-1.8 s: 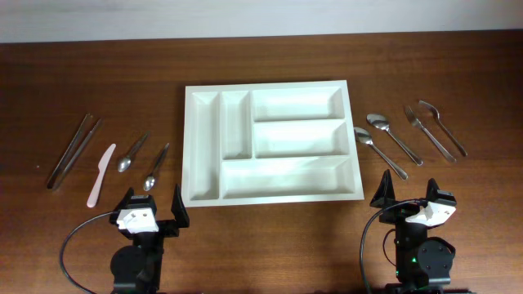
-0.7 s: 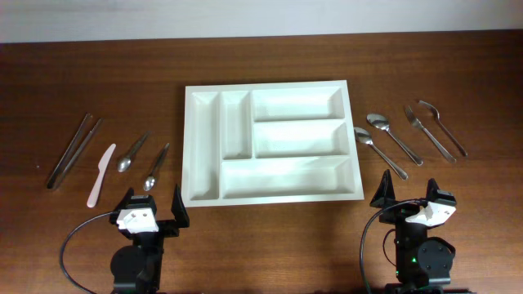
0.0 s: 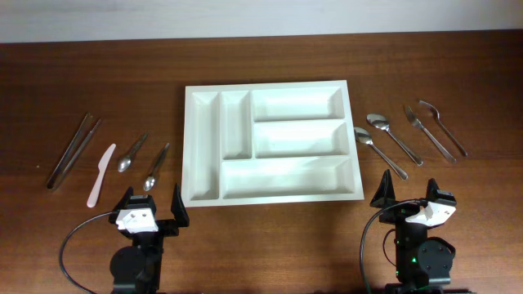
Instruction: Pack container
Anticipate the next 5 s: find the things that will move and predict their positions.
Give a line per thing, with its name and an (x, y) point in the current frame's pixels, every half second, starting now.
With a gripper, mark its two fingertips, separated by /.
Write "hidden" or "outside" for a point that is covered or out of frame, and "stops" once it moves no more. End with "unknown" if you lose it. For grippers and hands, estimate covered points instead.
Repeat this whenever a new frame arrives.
small metal teaspoon: (155, 169) (155, 169) (155, 169) (155, 169) (155, 169) (155, 169) (155, 169) (158, 167) (143, 110) (184, 118) (225, 127)
robot's left gripper: (133, 189)/(176, 185) (94, 173)/(148, 167) (101, 119)/(149, 129) (133, 135)/(172, 148) (141, 150)/(168, 159) (152, 158)/(174, 170) (153, 166)/(163, 171) (159, 168)/(160, 168) (143, 108)/(144, 108) (215, 109)/(217, 109) (242, 126)/(244, 126)

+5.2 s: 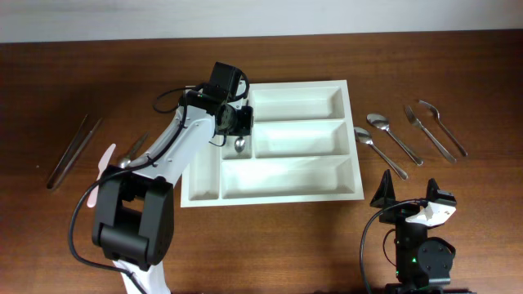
small metal teaspoon: (241, 130) (242, 140) stops
small metal teaspoon: (132, 154) hidden (132, 154) (132, 154) (132, 154) (135, 151) (132, 121) (205, 117) (236, 123) (238, 128) (238, 129)
robot's left gripper: (238, 125)/(248, 125) (172, 120)/(201, 124) (94, 120)/(130, 131) (121, 135)/(148, 147) (132, 148)/(151, 156) (141, 152)/(141, 152) (137, 119)/(137, 119) (216, 104)/(216, 104) (234, 119)/(234, 119) (220, 124)/(245, 121) (104, 124)/(136, 123)

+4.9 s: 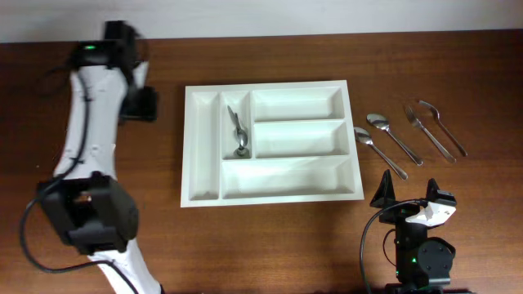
pale pink plastic knife: (101, 175) (101, 175) (101, 175) (101, 175) (101, 175) (105, 175) (110, 173) (124, 144) (183, 123) (205, 131) (209, 136)
robot's left gripper: (131, 116)/(161, 118) (68, 148)/(95, 140) (83, 183)/(120, 176) (79, 169)/(112, 171) (92, 175)/(120, 181) (101, 180)/(120, 183) (111, 182)/(113, 182) (122, 156)/(125, 156) (188, 124)/(190, 124) (200, 135)/(210, 134) (126, 103)/(164, 110)

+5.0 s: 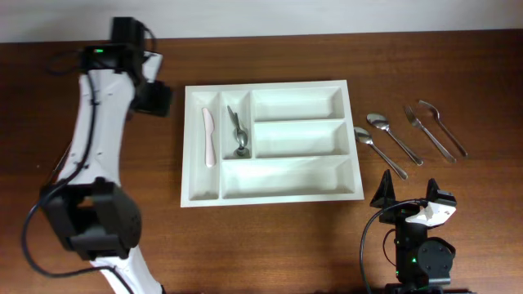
metal tongs: (73, 153) (73, 153) (73, 153) (75, 153) (78, 153) (82, 144) (144, 106) (230, 113) (288, 152) (288, 177) (290, 181)
robot's left gripper: (126, 103)/(164, 110) (49, 122)/(91, 126) (46, 131)/(86, 137) (70, 150)/(104, 155) (75, 154)/(93, 156) (86, 145)/(88, 145) (136, 100)/(139, 101) (241, 107)/(243, 108) (295, 149)/(296, 152) (288, 181)/(288, 183) (287, 180)/(290, 188)

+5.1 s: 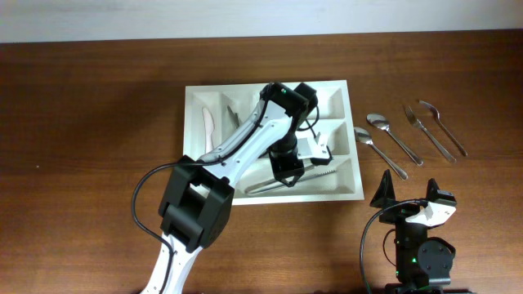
robot's left gripper: (289, 173)/(293, 186) (280, 155)/(289, 176) (86, 57)/(134, 54) (71, 73)/(117, 63) stops
robot's right gripper: (388, 172)/(430, 180) (388, 172)/(429, 180) (388, 172)/(430, 180) (388, 172)/(430, 180) (398, 161)/(445, 168) (408, 95)/(465, 83) (380, 109)/(424, 95) (381, 119)/(404, 113) (375, 128)/(392, 123) (373, 149)/(387, 146) (367, 150)/(381, 146)

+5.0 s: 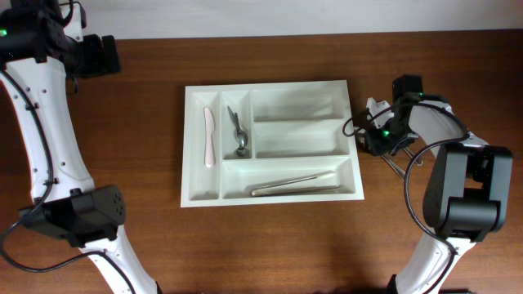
large metal spoon: (378, 151) (377, 152) (377, 129) (345, 123) (297, 138) (296, 141) (296, 144) stops
robot's right gripper: (367, 150)/(381, 146) (372, 148)/(373, 148) (381, 119)/(381, 119) (329, 123)/(329, 123) (290, 136)/(290, 136) (291, 145)/(291, 121) (352, 128)/(373, 113) (390, 126)/(412, 116) (380, 145)/(400, 135) stops

